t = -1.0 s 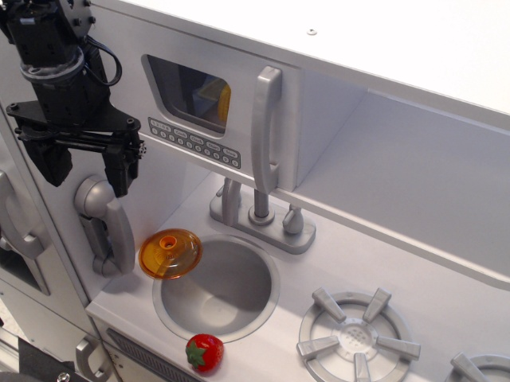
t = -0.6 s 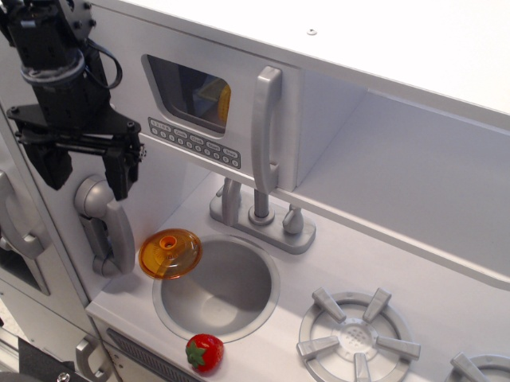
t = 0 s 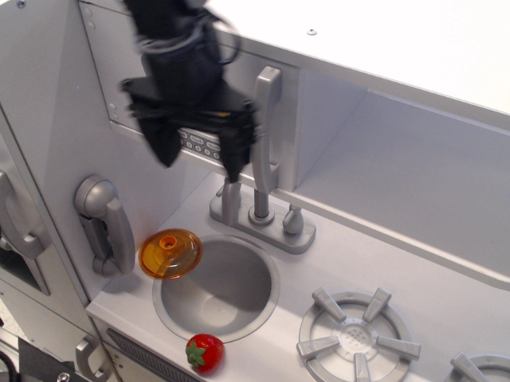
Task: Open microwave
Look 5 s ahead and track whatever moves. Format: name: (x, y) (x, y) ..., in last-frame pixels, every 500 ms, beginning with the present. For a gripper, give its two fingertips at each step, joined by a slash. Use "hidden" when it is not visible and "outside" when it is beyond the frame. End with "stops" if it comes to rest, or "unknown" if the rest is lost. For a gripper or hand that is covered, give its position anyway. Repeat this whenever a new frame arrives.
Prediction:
white microwave door: (200, 100) (200, 100) (200, 100) (200, 100) (184, 112) (176, 119) (176, 119) (176, 119) (176, 119) (123, 145) (61, 155)
black robot gripper: (168, 166)/(233, 180) (216, 157)/(281, 174) (241, 137)/(306, 154) (247, 134)/(278, 141) (201, 151)/(232, 161) (138, 182)/(196, 205) (174, 173)/(241, 195) (236, 154)/(305, 170) (257, 142)/(324, 155) (160, 174)/(219, 195) (73, 199)/(127, 225)

